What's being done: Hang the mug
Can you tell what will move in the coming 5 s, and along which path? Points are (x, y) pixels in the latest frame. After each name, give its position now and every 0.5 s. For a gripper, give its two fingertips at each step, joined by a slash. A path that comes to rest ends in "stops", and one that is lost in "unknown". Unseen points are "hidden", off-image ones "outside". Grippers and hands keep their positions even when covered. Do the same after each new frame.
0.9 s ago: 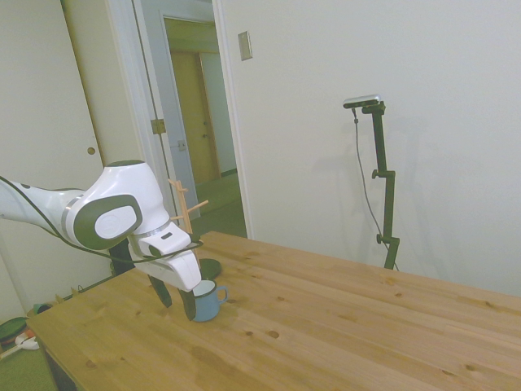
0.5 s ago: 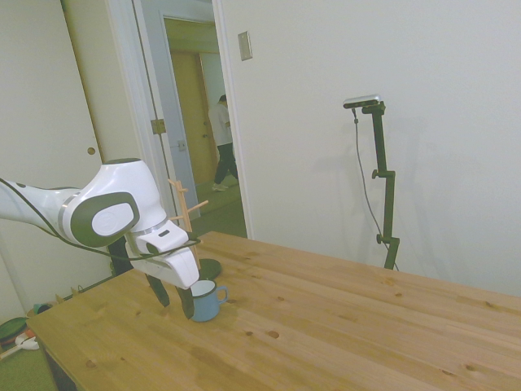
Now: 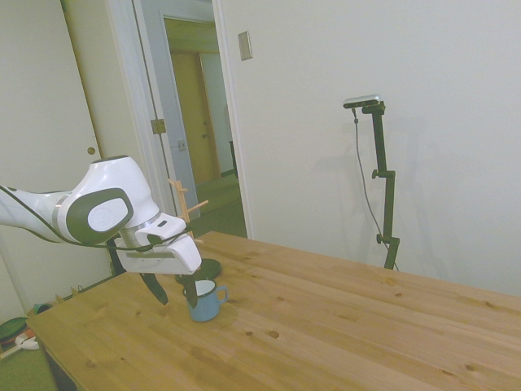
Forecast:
blue enamel mug: (204, 301) (204, 301) (204, 301) (204, 301) (204, 301) (204, 301) (204, 301) (204, 301) (198, 288) (192, 276) (186, 257)
gripper: (193, 303)/(167, 301) (194, 284)/(169, 282) (199, 287)/(181, 277) (204, 290)/(191, 277) (205, 299)/(194, 285) (210, 305)/(199, 292) (210, 306)/(199, 292) (209, 304)/(203, 296) (206, 304)/(206, 302) (204, 295)/(204, 295) (190, 254)/(190, 254)

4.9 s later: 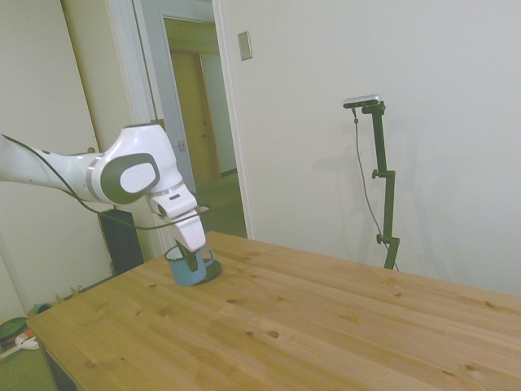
blue enamel mug: (188, 266) (179, 224) (172, 190) (171, 188) (170, 192) (169, 196) (170, 198) (171, 200) (170, 199) (172, 201) (171, 204)
gripper: (193, 265)/(193, 265) (184, 219)/(184, 219) (181, 190)/(181, 190) (179, 189)/(179, 189) (179, 193)/(179, 193) (176, 197)/(176, 197) (176, 198)/(176, 198) (178, 203)/(178, 203) (177, 198)/(177, 198) (175, 200)/(175, 200) (175, 205)/(175, 205)

